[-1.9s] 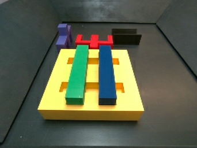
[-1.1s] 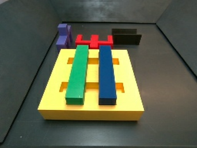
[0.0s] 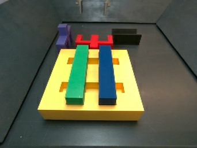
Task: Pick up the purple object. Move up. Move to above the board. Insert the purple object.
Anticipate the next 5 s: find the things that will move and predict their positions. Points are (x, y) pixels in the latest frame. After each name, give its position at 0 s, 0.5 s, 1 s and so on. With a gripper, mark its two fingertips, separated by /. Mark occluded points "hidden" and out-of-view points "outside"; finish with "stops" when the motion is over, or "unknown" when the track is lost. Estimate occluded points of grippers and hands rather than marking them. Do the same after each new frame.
robot gripper: (81, 13)/(105, 15) (75, 15)/(96, 18) (73, 17)/(89, 23) (71, 19)/(82, 27) (68, 22)/(74, 32) (66, 27)/(64, 38) (66, 27)/(61, 38) (67, 26)/(62, 37) (66, 27)/(62, 36) (64, 28)/(61, 35) (63, 29)/(60, 34)

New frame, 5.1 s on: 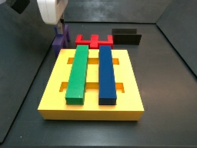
purple three-legged block: (61, 39) (56, 24) (51, 9) (63, 2) (96, 2) (111, 2) (107, 1) (96, 3) (94, 16) (94, 30) (96, 46)
robot gripper: (62, 29)/(60, 34) outside outside outside outside outside outside outside (82, 5)/(103, 5) (82, 16)/(104, 16) (84, 34)/(106, 34)

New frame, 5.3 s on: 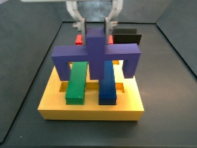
purple three-legged block: (96, 56) (95, 62) (90, 62) (90, 67) (92, 69) (92, 71) (91, 73) (91, 73) (89, 70) (89, 74) (91, 72)
robot gripper: (85, 45)/(107, 44) (84, 53)/(105, 53) (79, 53)/(100, 53) (79, 58)/(100, 58) (83, 61)/(102, 60) (82, 63)/(101, 62) (81, 65)/(100, 65) (82, 63)/(100, 63) (80, 62)/(99, 61) (79, 66)/(98, 66) (81, 63)/(101, 63)

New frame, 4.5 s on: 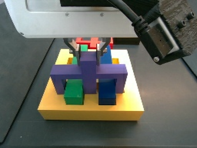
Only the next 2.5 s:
purple three-legged block: (89, 74) (91, 72) (89, 74) (90, 73) (89, 73) (93, 78)
robot gripper: (79, 66)/(98, 66) (81, 63)/(101, 63) (79, 65)/(99, 65) (80, 64)/(100, 64) (80, 65)/(99, 65) (84, 70)/(102, 70)

